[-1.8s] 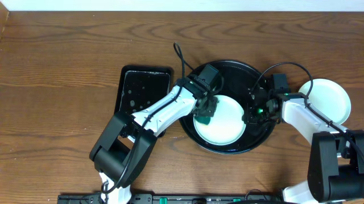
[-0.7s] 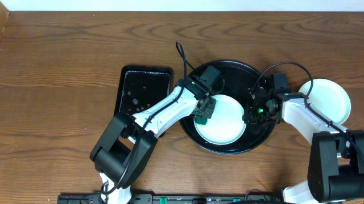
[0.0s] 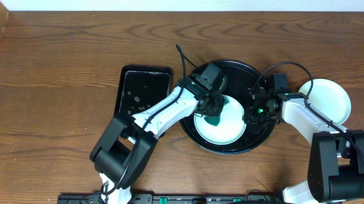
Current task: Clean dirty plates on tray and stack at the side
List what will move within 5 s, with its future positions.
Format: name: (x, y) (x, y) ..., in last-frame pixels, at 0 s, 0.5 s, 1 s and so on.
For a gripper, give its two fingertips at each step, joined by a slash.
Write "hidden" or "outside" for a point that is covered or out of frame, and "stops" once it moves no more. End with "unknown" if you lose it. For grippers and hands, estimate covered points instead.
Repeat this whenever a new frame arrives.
green sponge: (216, 111) (213, 115) (210, 114) hidden (157, 103) (147, 110) (140, 115) stops
pale mint plate: (220, 120) (220, 120) (220, 120) (221, 119) (221, 119) (225, 116) (229, 110) (230, 104) stops
robot's left gripper: (216, 110)/(217, 110) (218, 114)/(219, 114) (209, 116)/(210, 116) (199, 109)/(200, 109) (177, 98)/(179, 98) (134, 106)/(143, 104) (131, 107)/(147, 104) (118, 110)/(143, 107) stops
robot's right gripper: (244, 118)/(244, 118) (244, 118)/(244, 118) (245, 118)/(245, 118) (244, 119)/(244, 119) (244, 118)/(244, 118) (250, 115)/(250, 115) (258, 104)/(258, 104) (252, 104)/(252, 104) (248, 106)/(248, 106) stops

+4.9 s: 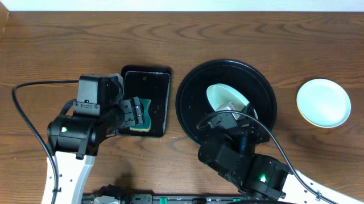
pale mint plate: (232, 105) (232, 105) (232, 105) (229, 104) (249, 96) (310, 96) (324, 101) stops
robot's right gripper: (249, 106)/(249, 106) (249, 106)/(249, 106) (249, 106)/(249, 106) (249, 106)/(249, 106) (271, 97)/(271, 97) (345, 109)/(345, 109) (339, 106)/(349, 122) (276, 90)/(298, 94) (247, 118)/(270, 115) (254, 125)/(285, 112) (252, 125)/(282, 116)

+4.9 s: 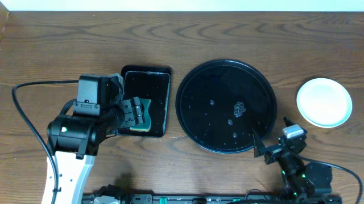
robot's left gripper: (118, 110)/(143, 107) (118, 110)/(143, 107) (118, 110)/(143, 107) (105, 96)/(132, 93) (101, 111)/(127, 110) (110, 114)/(133, 114) stops

